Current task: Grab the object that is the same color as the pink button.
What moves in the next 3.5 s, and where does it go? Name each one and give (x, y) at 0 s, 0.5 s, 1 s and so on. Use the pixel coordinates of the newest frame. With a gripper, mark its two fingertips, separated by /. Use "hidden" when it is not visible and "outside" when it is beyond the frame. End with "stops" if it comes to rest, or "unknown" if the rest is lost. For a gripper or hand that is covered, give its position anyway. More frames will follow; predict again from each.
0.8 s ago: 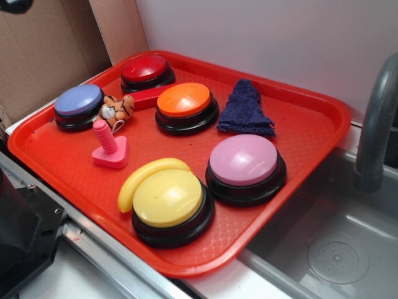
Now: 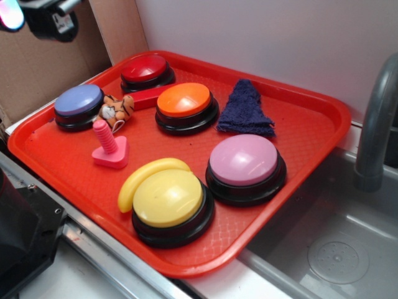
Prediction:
pink toy screw: (111, 146) (111, 146) (111, 146) (111, 146) (112, 146) (114, 143) (108, 112) (101, 77)
black robot gripper: (10, 27)/(49, 35) (36, 68)/(79, 71) (62, 109)/(110, 107) (78, 131)/(125, 128) (88, 141)/(131, 140) (95, 138)/(123, 136) (85, 105)/(111, 105) (73, 68)/(99, 69)

